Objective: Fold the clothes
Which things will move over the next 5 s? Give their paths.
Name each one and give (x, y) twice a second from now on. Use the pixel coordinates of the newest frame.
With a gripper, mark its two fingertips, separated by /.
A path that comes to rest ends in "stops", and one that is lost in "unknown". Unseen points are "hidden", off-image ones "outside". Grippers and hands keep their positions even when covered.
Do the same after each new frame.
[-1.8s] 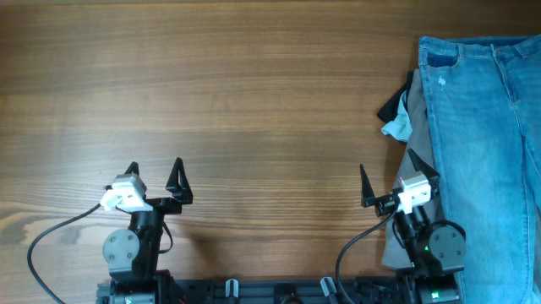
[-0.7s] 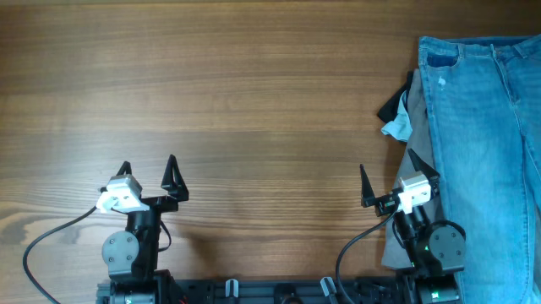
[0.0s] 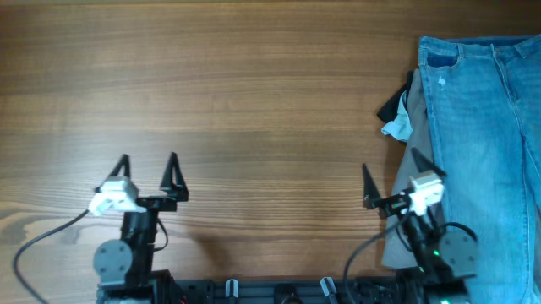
robot's left gripper: (128, 155)/(172, 153) (99, 109)/(148, 93) (119, 96)/(163, 78) stops
robot's right gripper: (365, 162)/(411, 148) (372, 113)/(420, 106) (429, 49)/(459, 60) (426, 85)/(441, 92) (423, 94)/(436, 99) (436, 91)/(448, 96) (418, 88)/(435, 92) (430, 93)/(446, 98) (436, 90)/(451, 96) (431, 86)/(446, 91) (431, 93)/(443, 97)

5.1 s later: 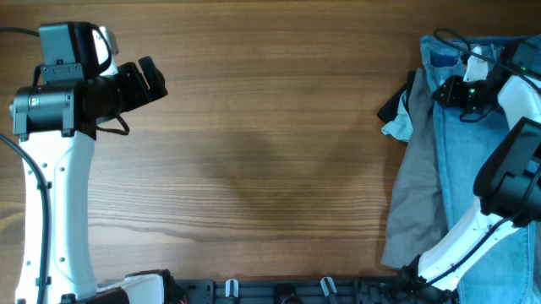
blue jeans: (492, 173) (493, 172) (412, 180) (332, 182) (316, 180) (316, 180) (239, 174) (180, 176) (180, 176) (180, 175) (182, 169)
robot's left gripper: (118, 96)/(162, 78) (118, 96)/(162, 78) (60, 74)/(109, 48) (9, 73)/(66, 44) (198, 64)/(200, 64) (224, 89)/(224, 89) (76, 126)/(76, 126) (60, 131)/(61, 129) (136, 106)/(138, 104) (143, 119)/(144, 119) (148, 84)/(148, 84)
robot's right gripper: (433, 96)/(443, 99) (443, 98)/(443, 98) (398, 4)/(399, 5) (211, 114)/(243, 99) (394, 45)/(429, 61) (378, 61)/(411, 76) (366, 69)/(399, 82) (358, 100)/(366, 103) (345, 92)/(345, 92) (378, 69)/(378, 70) (360, 53)/(360, 54)

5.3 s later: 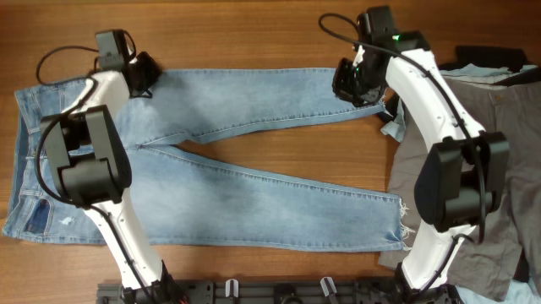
blue jeans: (185, 160) (185, 160) (185, 159) (185, 159) (185, 159) (185, 159) (185, 158) (185, 155) (184, 150) (181, 143) (173, 138)
robot's left gripper: (154, 72)/(154, 72) (118, 85)/(128, 78) (102, 109)/(115, 99) (8, 166)/(17, 147) outside (2, 258)/outside (1, 258)/outside (5, 257)/(3, 231) (18, 229)/(19, 211) (9, 214)/(9, 213) outside
robot's right gripper: (339, 95)/(342, 97) (361, 95)/(361, 96) (347, 60)/(347, 60) (379, 51)/(392, 59) (367, 187)/(380, 196) (360, 244)/(375, 256) (371, 245)/(372, 246) (369, 211)/(369, 212) (361, 195)/(361, 195) (377, 160)/(378, 161) (391, 104)/(392, 105)

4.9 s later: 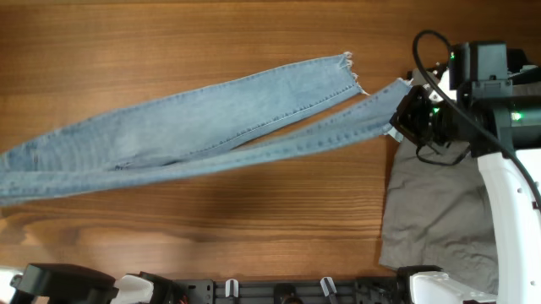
blue jeans: (179, 139) (160, 138) (154, 142) (156, 143) (156, 142) (156, 141) (173, 135) (246, 107) (211, 122) (195, 128) (198, 128)
robot's left gripper: outside outside outside outside outside (52, 140)/(65, 119) (42, 106)/(60, 91) (25, 110)/(46, 94) outside/(4, 115) (3, 154)/(22, 118) (76, 164)/(104, 134)
robot's right gripper: (394, 118)/(395, 118) (361, 88)/(361, 88) (350, 91)/(351, 91) (338, 76)/(339, 77) (334, 59)/(358, 68) (336, 77)/(361, 81) (340, 80)/(341, 80) (378, 17)/(378, 17) (144, 112)/(147, 110) (207, 102)/(223, 97) (266, 153)/(266, 153)

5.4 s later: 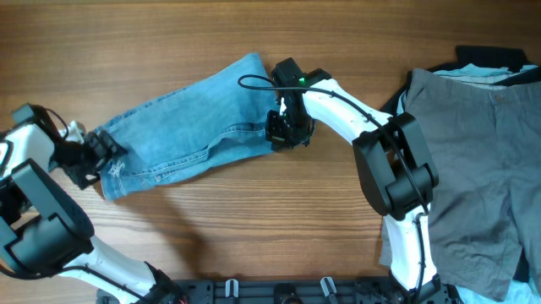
blue jeans: (200, 128) (196, 129) (184, 127) (216, 121) (238, 124) (244, 126) (242, 129) (244, 128) (244, 122) (244, 119) (244, 117)
robot's left gripper: (105, 174)/(126, 153) (103, 154)/(104, 153) (90, 117)/(91, 116) (205, 89)/(206, 89) (242, 96)/(258, 94) (241, 115)/(279, 110) (183, 78)/(184, 77) (183, 130)/(198, 122) (213, 130)/(213, 130) (184, 137)/(209, 115) (233, 146)/(239, 137)
robot's right gripper: (274, 148)/(274, 148) (257, 98)/(257, 98) (228, 149)/(229, 149) (246, 154)/(247, 154) (350, 75)/(356, 76) (333, 75)/(340, 76) (245, 108)/(246, 108) (245, 155)/(245, 155) (253, 114)/(253, 114) (267, 138)/(267, 138) (266, 138)/(266, 138)

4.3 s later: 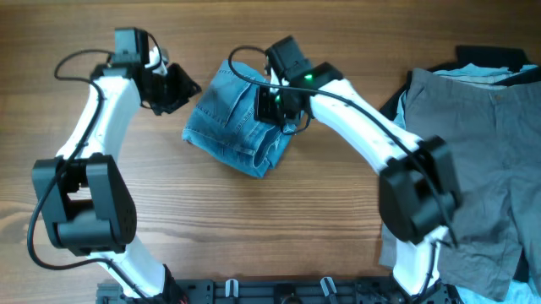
blue jeans: (243, 120) (244, 118) (222, 101) (131, 71) (112, 72) stops
robot's left gripper: (190, 99)/(201, 90) (214, 160)/(235, 134) (217, 133)/(218, 131) (117, 86)/(118, 84) (105, 128)/(120, 95) (14, 125)/(60, 89) (2, 129)/(51, 91) (3, 130)/(51, 91) (3, 130)/(51, 92) (7, 129)/(55, 91) (79, 115)/(131, 106)
robot's right gripper: (259, 121)/(260, 121) (266, 138)/(266, 138) (275, 121)/(276, 121) (285, 102)/(287, 102) (299, 87)/(303, 88) (419, 119)/(477, 116) (442, 139)/(499, 144) (362, 167)/(410, 143) (352, 170)/(394, 150) stops

